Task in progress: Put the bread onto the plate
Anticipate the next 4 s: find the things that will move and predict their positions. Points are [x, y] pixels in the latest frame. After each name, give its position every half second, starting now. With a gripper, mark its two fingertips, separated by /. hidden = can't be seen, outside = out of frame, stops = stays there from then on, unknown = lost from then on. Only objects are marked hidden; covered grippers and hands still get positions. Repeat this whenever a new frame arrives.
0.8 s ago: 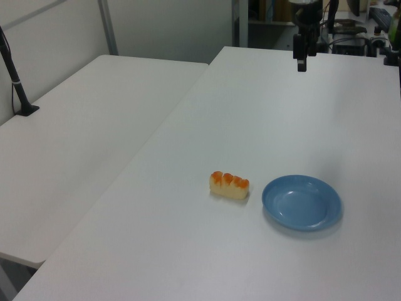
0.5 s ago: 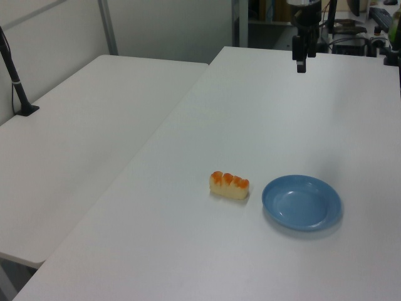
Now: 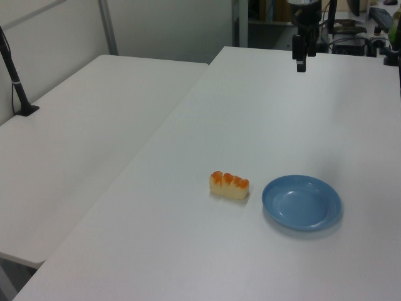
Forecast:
bread with orange top: [229, 186] [229, 186] [229, 186] [229, 186] [230, 185] [243, 160] [293, 175] [305, 198] [304, 204]
gripper: [311, 58]/[302, 72] [279, 85]/[269, 99] [247, 141]/[236, 158] [239, 162]/[227, 180] [234, 180]/[228, 190] [236, 159]/[234, 162] [299, 162]/[298, 167] [306, 194]/[304, 205] [305, 164]/[298, 186]

